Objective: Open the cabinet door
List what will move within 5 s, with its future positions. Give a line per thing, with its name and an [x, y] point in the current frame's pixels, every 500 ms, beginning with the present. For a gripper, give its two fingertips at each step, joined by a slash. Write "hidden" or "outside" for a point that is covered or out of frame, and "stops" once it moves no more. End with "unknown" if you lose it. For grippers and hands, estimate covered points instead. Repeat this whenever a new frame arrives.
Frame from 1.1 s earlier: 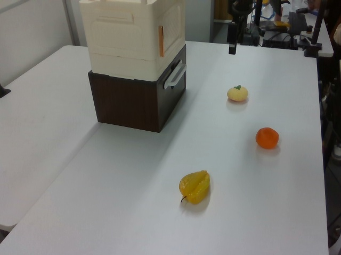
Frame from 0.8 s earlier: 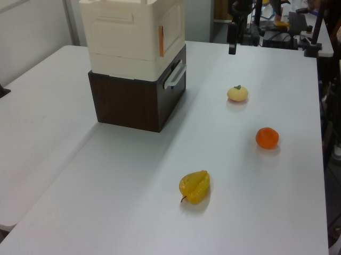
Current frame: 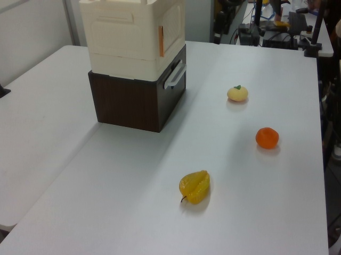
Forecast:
cream cabinet door with orange handle: [170, 29] [170, 29] [170, 29] [170, 29] [171, 29] [171, 29] [172, 29] [177, 30] [185, 30] [192, 29] [197, 28]
gripper: [225, 35]/[217, 44] [194, 35]/[186, 44] [173, 31]/[165, 41] [165, 35]/[159, 43] [163, 37]/[160, 42] [165, 40]/[164, 42] [167, 41]/[166, 42] [176, 41]/[175, 43] [195, 43]/[191, 51] [224, 33]/[216, 45] [230, 13]/[222, 24]

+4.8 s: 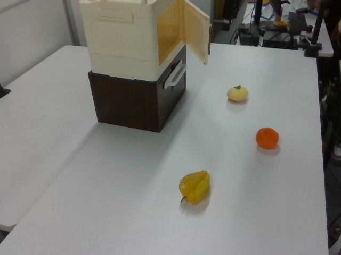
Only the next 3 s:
cream cabinet door with orange handle: [196, 29] [198, 28] [201, 28] [206, 26] [213, 23] [217, 20] [217, 18]
gripper: [232, 19]/[225, 31] [215, 3]/[206, 12] [203, 14]/[195, 23] [215, 23]/[206, 33] [232, 25]/[226, 36] [234, 36]/[229, 47] [238, 46]/[233, 56]

